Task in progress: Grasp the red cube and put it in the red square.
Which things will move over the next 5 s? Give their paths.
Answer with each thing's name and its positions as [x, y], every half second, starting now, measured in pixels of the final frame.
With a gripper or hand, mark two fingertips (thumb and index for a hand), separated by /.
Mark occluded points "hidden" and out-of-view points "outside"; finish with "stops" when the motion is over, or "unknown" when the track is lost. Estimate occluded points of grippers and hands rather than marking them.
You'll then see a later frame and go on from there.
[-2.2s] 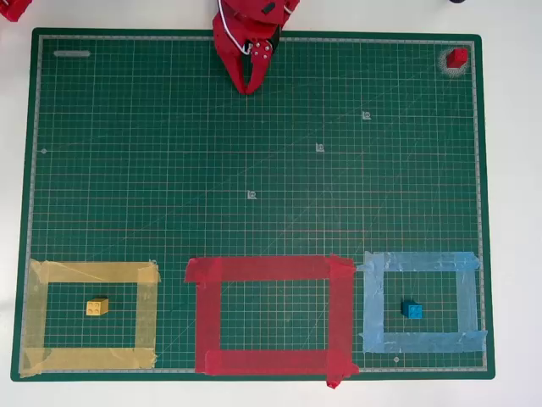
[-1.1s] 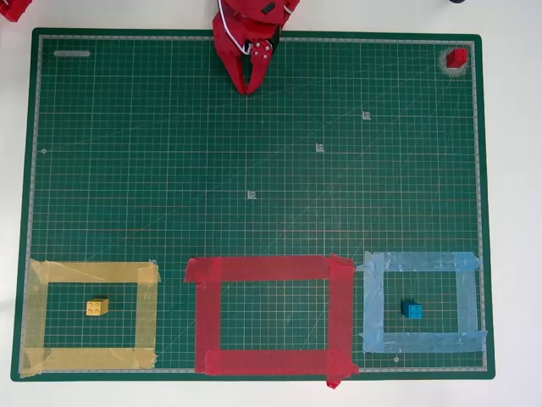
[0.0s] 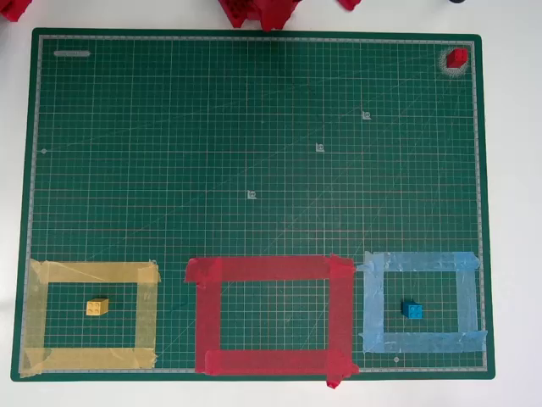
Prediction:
human hand: outside outside outside outside outside outside [67, 1]/[86, 11] [75, 2]/[94, 19] outside outside [113, 7]/[134, 33]
gripper: [356, 18]/[356, 18] outside outside outside outside [444, 1]/[444, 1] [446, 46]/[446, 46] [444, 52]/[444, 52] [466, 7]/[466, 7] [464, 12]/[464, 12] [482, 47]/[482, 47]

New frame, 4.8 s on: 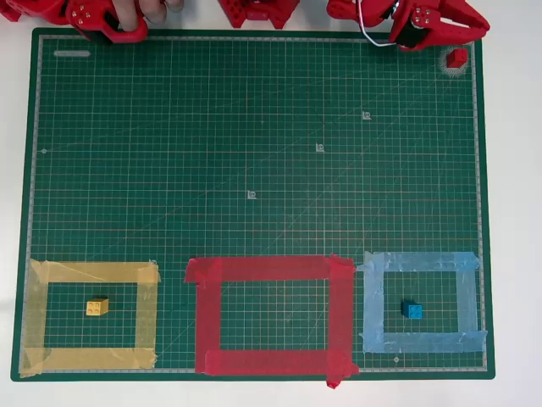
red cube: [456, 58] [456, 58] [456, 58] [456, 58] [456, 58] [456, 58] [456, 58] [456, 58] [457, 57] [459, 48] [472, 41]
human hand: [110, 5]/[130, 28] [120, 10]/[140, 37] [129, 10]/[149, 38] [135, 8]/[154, 34] [138, 10]/[157, 36] [140, 11]/[159, 39] [141, 12]/[160, 40] [142, 11]/[161, 38] [142, 10]/[161, 36] [142, 7]/[159, 28] [81, 7]/[100, 28]
gripper: [488, 30]/[488, 30] [480, 49]/[478, 56] [473, 46]/[468, 68] [476, 35]/[471, 62] [472, 40]/[467, 66] [469, 42]/[464, 68] [465, 43]/[461, 68] [466, 43]/[461, 68] [466, 43]/[462, 64] [465, 43]/[464, 52] [478, 34]/[476, 44]

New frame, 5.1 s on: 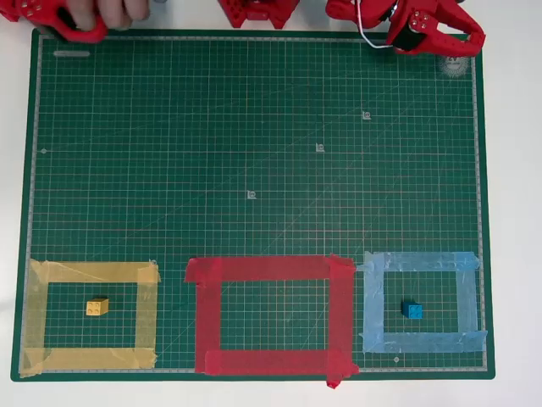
red cube: [475, 40] [399, 117] [312, 192] [298, 250] [291, 292] [286, 321] [278, 328] [270, 340] stops
human hand: [66, 7]/[86, 28] [3, 59]/[14, 88] outside outside outside outside outside outside outside [14, 44]/[23, 71] [31, 39]/[40, 67]
gripper: [483, 36]/[481, 46] [406, 129]/[397, 136] [324, 196]/[314, 199] [304, 255]/[293, 257] [293, 303]/[282, 305] [297, 336]/[285, 338] [291, 338]/[270, 341] [299, 325]/[277, 329] [340, 281]/[325, 286] [378, 141]/[378, 141] [413, 90]/[413, 90]

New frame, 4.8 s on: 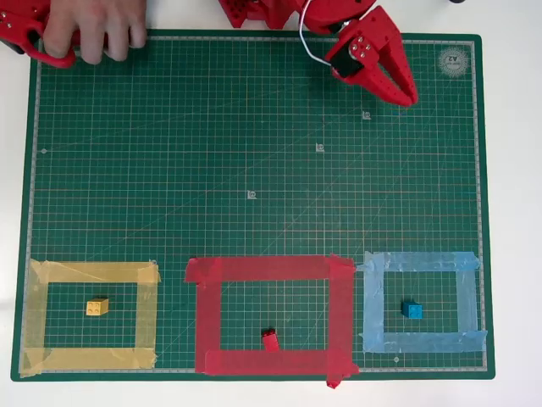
human hand: [42, 27]/[55, 54] [15, 58]/[19, 86] outside outside outside outside outside outside outside outside outside
gripper: [412, 107]/[412, 107] [372, 102]/[372, 102] [285, 138]/[285, 138] [251, 119]/[251, 119] [254, 97]/[254, 97] stops

